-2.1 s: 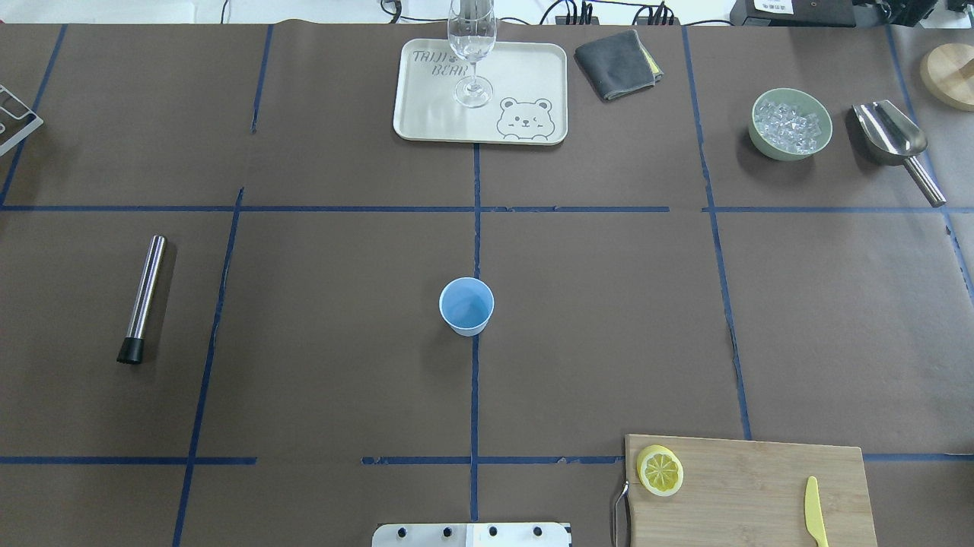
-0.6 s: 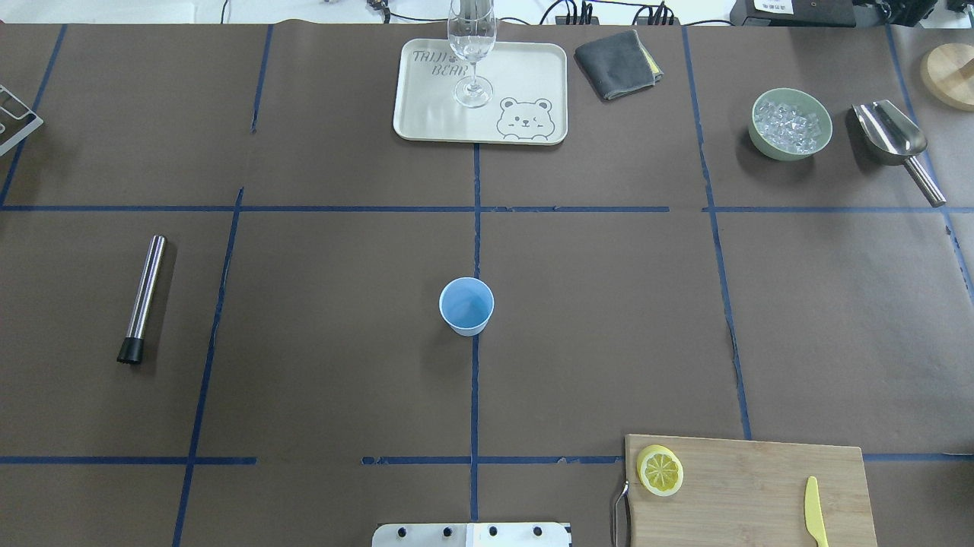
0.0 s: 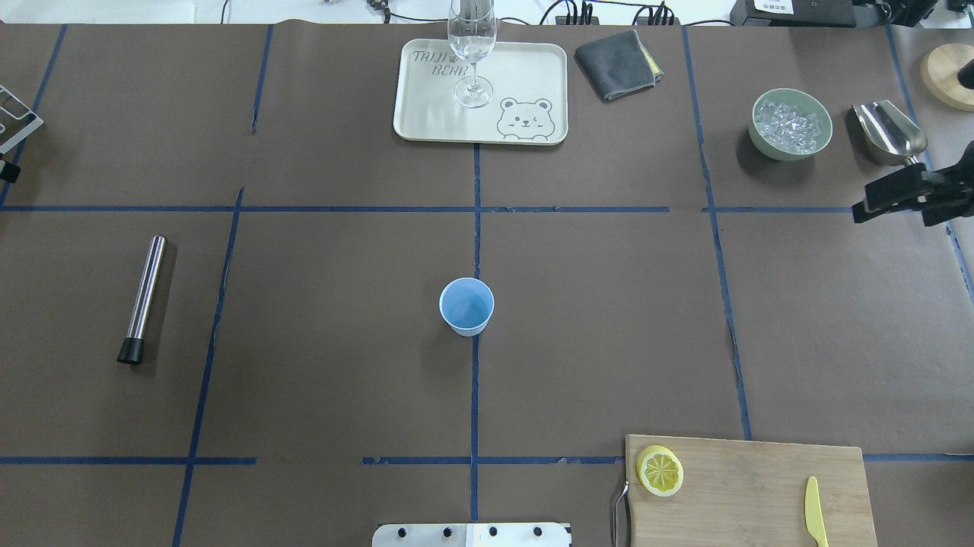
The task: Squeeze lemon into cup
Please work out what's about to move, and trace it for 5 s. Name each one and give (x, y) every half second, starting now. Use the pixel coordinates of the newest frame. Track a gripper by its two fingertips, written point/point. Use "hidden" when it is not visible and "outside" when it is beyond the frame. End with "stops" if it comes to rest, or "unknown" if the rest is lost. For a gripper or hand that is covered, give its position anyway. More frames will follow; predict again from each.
robot's left gripper: outside/(11, 174) outside/(24, 176) outside/(27, 173) outside/(38, 178) (5, 173)/(59, 188) (29, 183)/(83, 196) stops
robot's right gripper: (857, 215)/(922, 217) (744, 293)/(813, 301) (663, 393)/(732, 404) (636, 438)/(702, 445) (631, 456)/(695, 461) (629, 464)/(692, 468) (625, 467)/(687, 471) (628, 466)/(687, 469) (635, 464)/(679, 467) (636, 462)/(676, 465) (641, 452)/(677, 456)

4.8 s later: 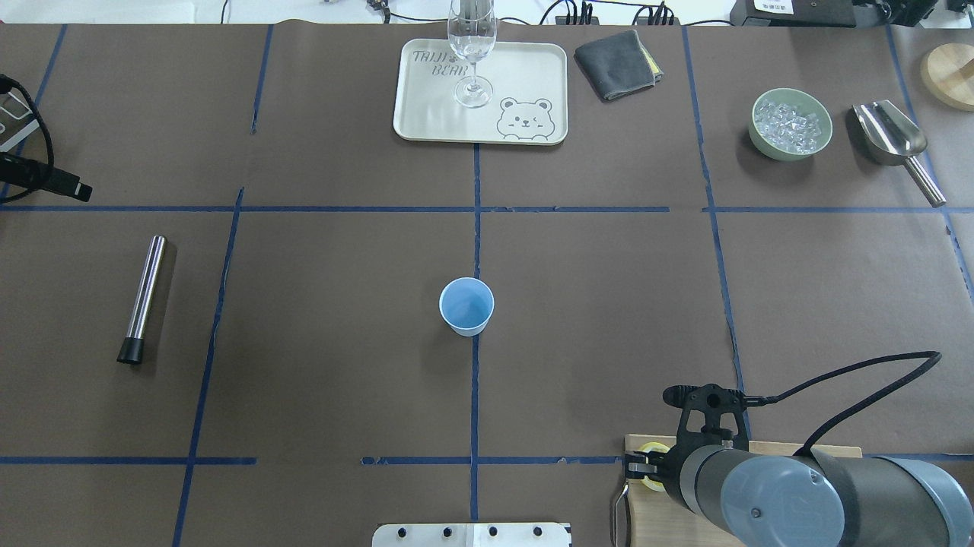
yellow lemon slice: (660, 469) (659, 453) (653, 440) (645, 426) (615, 400) (544, 352) (501, 324) (480, 304) (468, 294) (467, 307) (467, 318)
yellow lemon slice: (657, 465) (656, 461) (654, 456) (651, 450) (650, 446) (650, 445) hidden hidden hidden hidden hidden
robot's right gripper: (637, 459)/(677, 462) (643, 445)/(678, 449) (644, 436)/(679, 441) (639, 422)/(675, 428) (604, 386)/(641, 394) (527, 331)/(564, 342) (472, 295)/(508, 306) (455, 277)/(492, 289) (454, 278)/(490, 290) (449, 278)/(489, 291) (438, 280)/(498, 299)

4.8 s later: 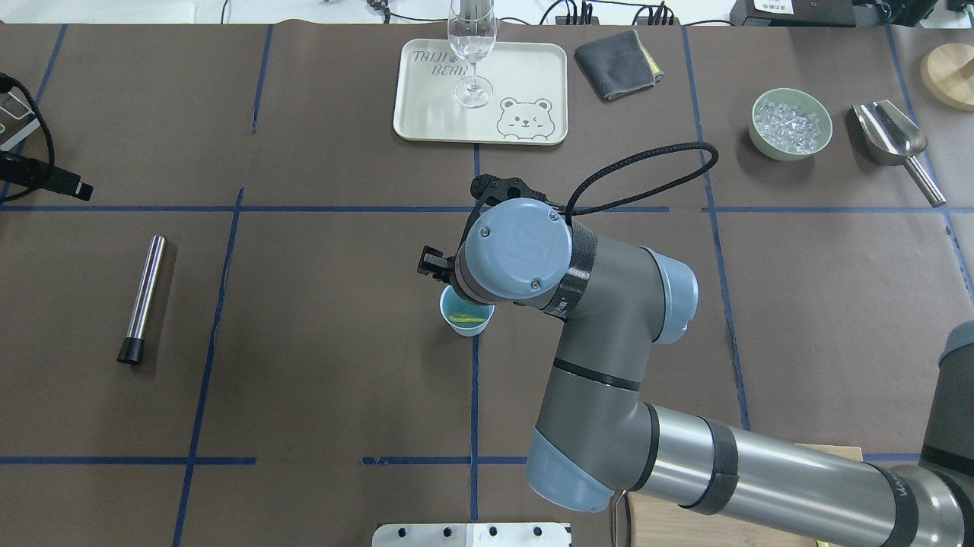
steel muddler with black tip: (143, 299) (143, 299) (143, 299) (143, 299) (143, 299) (143, 299) (143, 299) (143, 299) (142, 299) (138, 297) (130, 273)
robot's left gripper: (33, 180)/(86, 193) (43, 183)/(96, 194) (114, 220)/(168, 227) (121, 231)/(177, 238) (115, 247)/(169, 257) (115, 255)/(168, 263) (116, 258)/(171, 264) (119, 259)/(171, 264) (131, 262)/(165, 265) (142, 262)/(159, 264) (133, 239)/(150, 241)
robot's right gripper: (442, 276)/(493, 292) (453, 284)/(515, 301) (541, 260)/(608, 267) (612, 221)/(680, 221) (687, 178)/(755, 171) (723, 164)/(792, 156) (725, 163)/(794, 155) (726, 163)/(794, 154) (726, 162)/(795, 154) (726, 159)/(795, 152) (747, 156)/(816, 149)

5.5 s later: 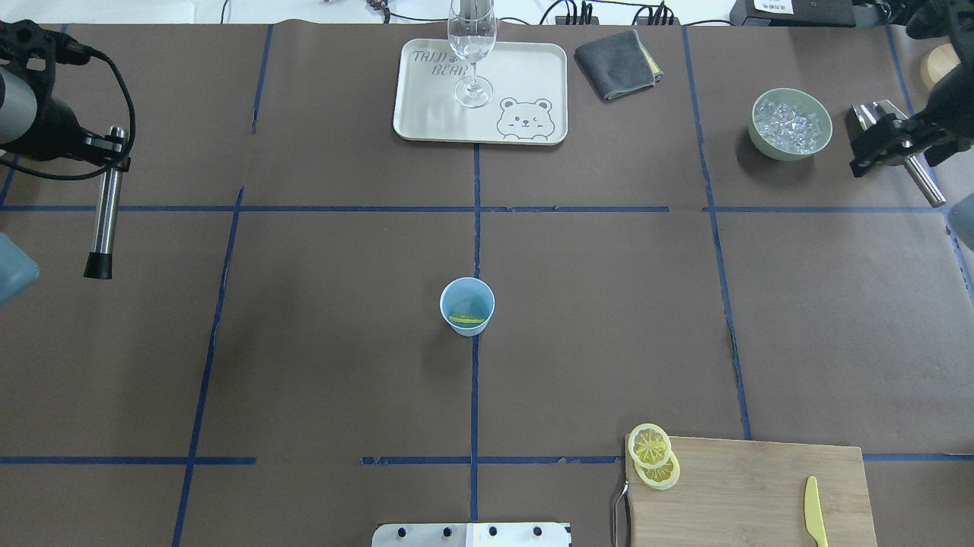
steel muddler with black tip: (108, 204) (104, 153) (101, 102) (117, 56) (162, 34) (222, 50) (280, 83) (332, 130) (384, 178) (425, 218) (446, 245)
robot's left gripper: (105, 161)/(124, 165) (91, 76)/(113, 82) (81, 8)/(106, 15) outside outside outside (265, 2)/(286, 8) (323, 43)/(343, 48) (368, 116)/(390, 120) (409, 196)/(431, 199) (433, 220)/(456, 226)
robot's right gripper: (857, 171)/(926, 160) (955, 193)/outside outside outside outside outside outside outside outside stops

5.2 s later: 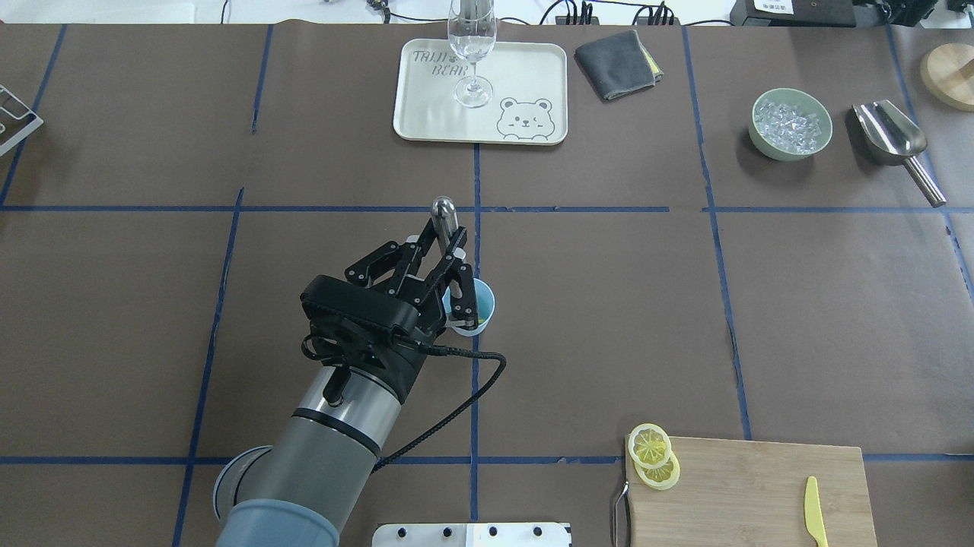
steel muddler with black tip: (453, 254) (457, 258) (460, 263) (460, 266) (457, 265) (459, 266) (462, 272) (465, 273) (470, 267) (468, 241) (463, 173)
robot's left gripper: (438, 221)/(461, 228) (443, 227)/(465, 234) (448, 230)/(470, 236) (447, 234)/(468, 240) (443, 231)/(464, 238) (445, 234)/(466, 240) (451, 240)/(471, 246) (452, 243)/(472, 250) (458, 235)/(479, 242) (462, 190)/(485, 198) (453, 131)/(477, 142)

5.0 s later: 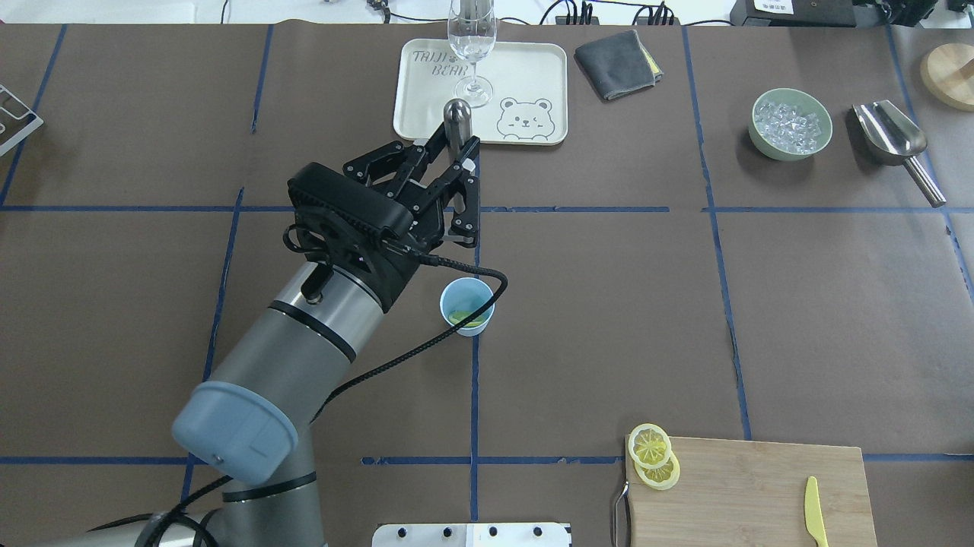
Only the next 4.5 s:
steel muddler with black tip: (463, 169) (415, 134) (333, 145) (254, 181) (197, 206) (155, 239) (129, 280) (120, 298) stops
robot's left gripper: (451, 128)/(475, 139) (419, 78)/(441, 93) (326, 100)/(345, 116) (242, 143)/(260, 157) (184, 165)/(199, 177) (116, 209)/(131, 218) (113, 242)/(130, 248) (136, 257)/(153, 262) (132, 257)/(149, 262) (124, 256)/(143, 259)

